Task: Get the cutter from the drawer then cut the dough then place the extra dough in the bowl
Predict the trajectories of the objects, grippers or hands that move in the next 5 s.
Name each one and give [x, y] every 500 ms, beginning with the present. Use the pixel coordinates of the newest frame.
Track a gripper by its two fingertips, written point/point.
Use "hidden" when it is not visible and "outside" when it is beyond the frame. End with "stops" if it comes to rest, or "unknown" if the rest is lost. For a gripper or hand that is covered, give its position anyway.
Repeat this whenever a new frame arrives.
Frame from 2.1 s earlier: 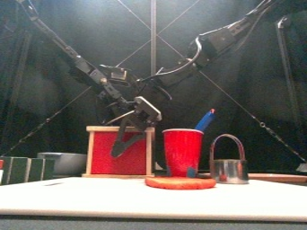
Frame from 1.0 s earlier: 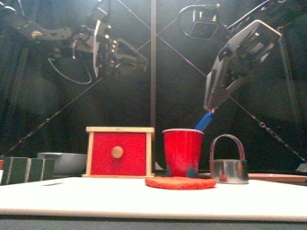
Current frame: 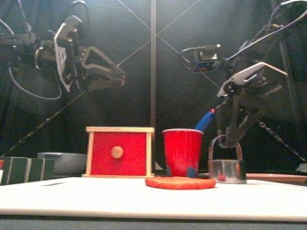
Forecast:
round metal cutter with handle: [227, 163] [208, 124] [193, 134] [179, 148] [179, 150] [180, 151] [179, 152] [179, 153] [180, 153] [178, 152] [175, 150]
left gripper: [125, 74]/[124, 84] [118, 85]/[117, 94] [118, 92]/[116, 101] [118, 97]/[116, 105] [116, 100]/[114, 108] [115, 103]/[113, 111] [117, 107]/[114, 116] [129, 103]/[126, 113] [142, 99]/[139, 109] [163, 112]/[157, 122] [179, 127]/[169, 134]
right gripper: [229, 146]/[223, 146] [209, 107]/[204, 107] [195, 115]/[189, 115] [181, 128]/[176, 128] [181, 131]/[177, 129] [181, 132]/[178, 131] [179, 129]/[176, 128] [184, 115]/[181, 112] [189, 100]/[185, 97] [195, 116]/[191, 111] [193, 134]/[191, 129]

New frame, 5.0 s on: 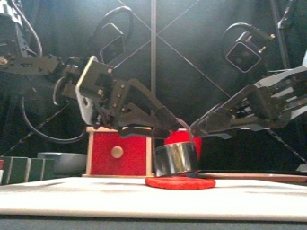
round metal cutter with handle: [175, 150] [180, 153] [180, 153] [180, 153] [179, 155] [179, 158] [179, 159] [178, 157] stops
left gripper: [179, 127]/[169, 134] [177, 129]/[167, 137] [177, 129]/[168, 137] [176, 131]/[169, 137] [173, 136]/[170, 140] [177, 152]/[171, 154] [178, 155]/[171, 158] [182, 152]/[172, 156] [181, 106]/[173, 117] [163, 105]/[159, 113] [153, 150]/[151, 153]
right gripper: [193, 134]/[191, 129] [198, 130]/[195, 124] [183, 140]/[181, 135] [184, 143]/[181, 138] [185, 139]/[182, 135] [182, 155]/[180, 151] [181, 158]/[179, 155] [183, 156]/[180, 153] [181, 155]/[178, 152] [179, 151]/[176, 148] [180, 143]/[176, 140]

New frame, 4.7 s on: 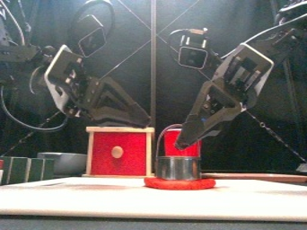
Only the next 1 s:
left gripper: [150, 121]/[148, 125] [155, 171]/[153, 172] [158, 175]/[154, 176]
right gripper: [179, 149]/[176, 145] [181, 139]/[177, 136] [179, 140]/[175, 137]

